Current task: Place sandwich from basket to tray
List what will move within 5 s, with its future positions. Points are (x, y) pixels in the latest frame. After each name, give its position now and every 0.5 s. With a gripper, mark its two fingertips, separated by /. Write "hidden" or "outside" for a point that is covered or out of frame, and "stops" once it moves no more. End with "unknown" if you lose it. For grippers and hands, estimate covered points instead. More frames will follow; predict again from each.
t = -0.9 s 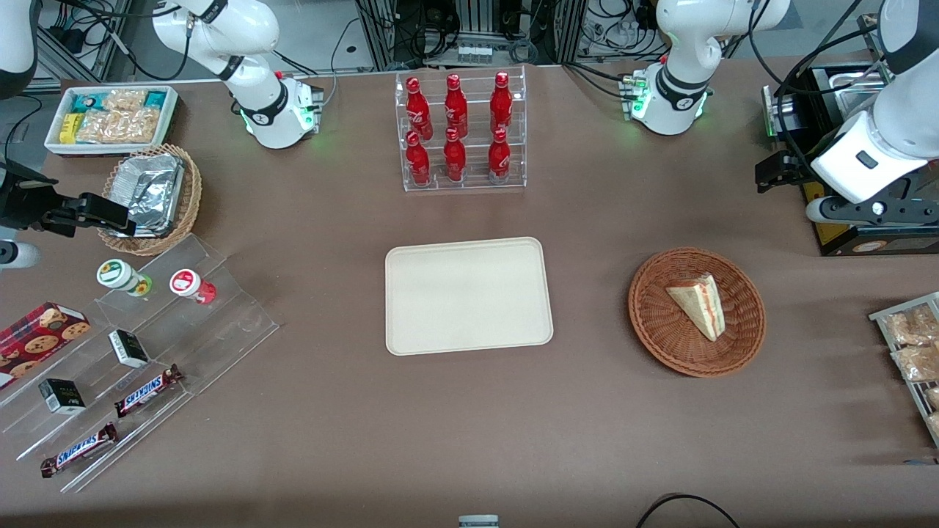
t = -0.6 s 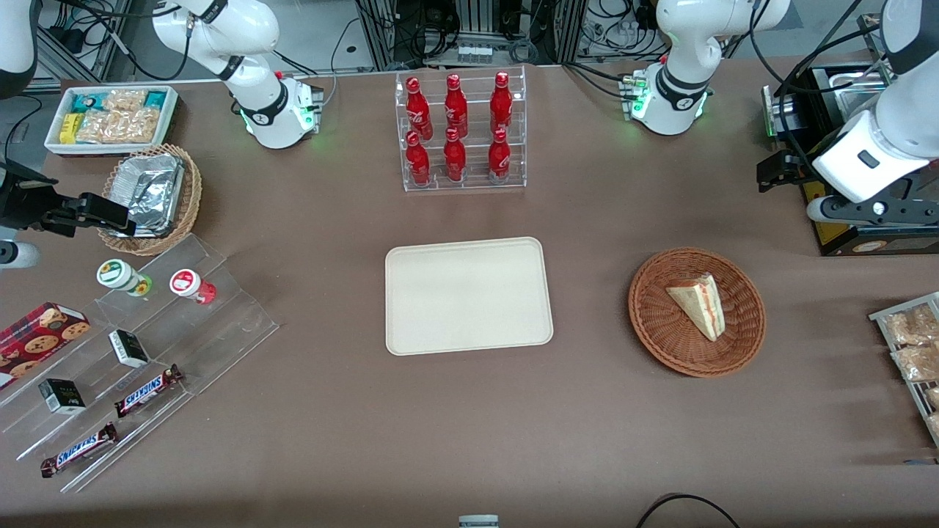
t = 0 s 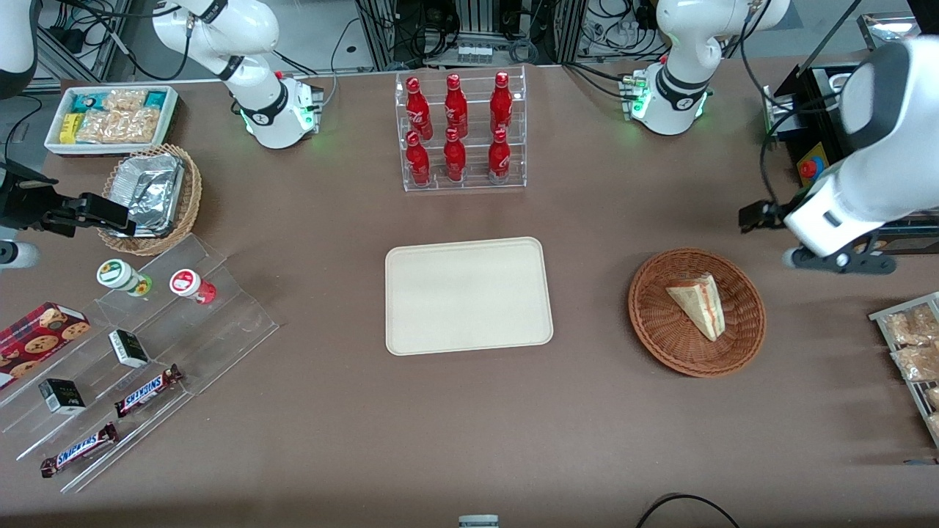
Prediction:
triangular sandwich: (700, 304) (700, 304) (700, 304) (700, 304) (700, 304) (700, 303) (703, 302) (700, 300) (671, 296) (601, 296) (528, 296)
gripper: (747, 226)/(802, 230) (723, 265)/(771, 268) (711, 285)/(755, 282) (700, 297)/(737, 280) (693, 301)/(726, 280) (687, 302)/(718, 282) (688, 301)/(710, 287) (700, 286)/(711, 280) (670, 280)/(677, 278) (596, 275)/(603, 274) (530, 276)/(537, 276)

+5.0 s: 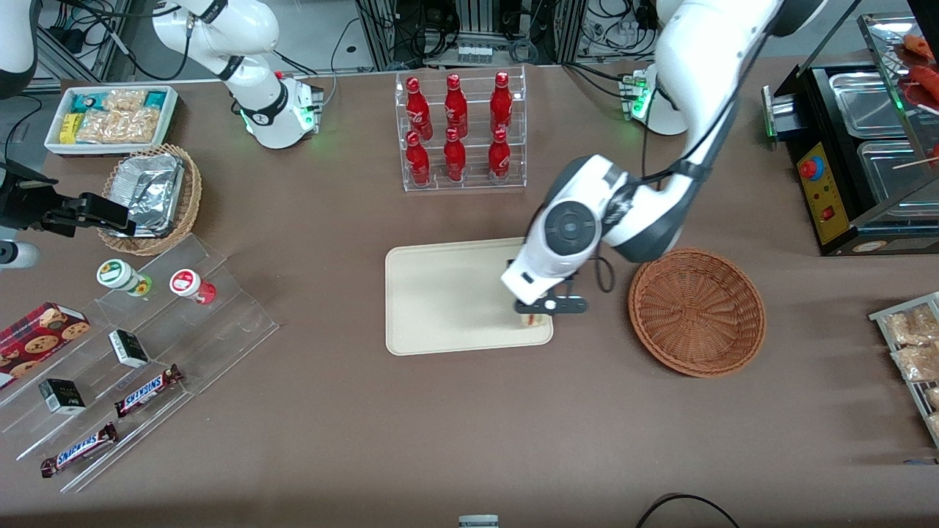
triangular sandwich: (530, 296) (501, 295) (477, 296) (473, 299) stops
gripper: (535, 276)/(542, 276) (490, 273)/(497, 272) (478, 277)/(484, 276) (469, 283)/(475, 283) (468, 285)/(475, 284) (454, 289)/(486, 283) (453, 283)/(496, 279) (531, 302)/(578, 303) (606, 290)/(655, 297) (683, 250)/(737, 258) (704, 225)/(761, 231)

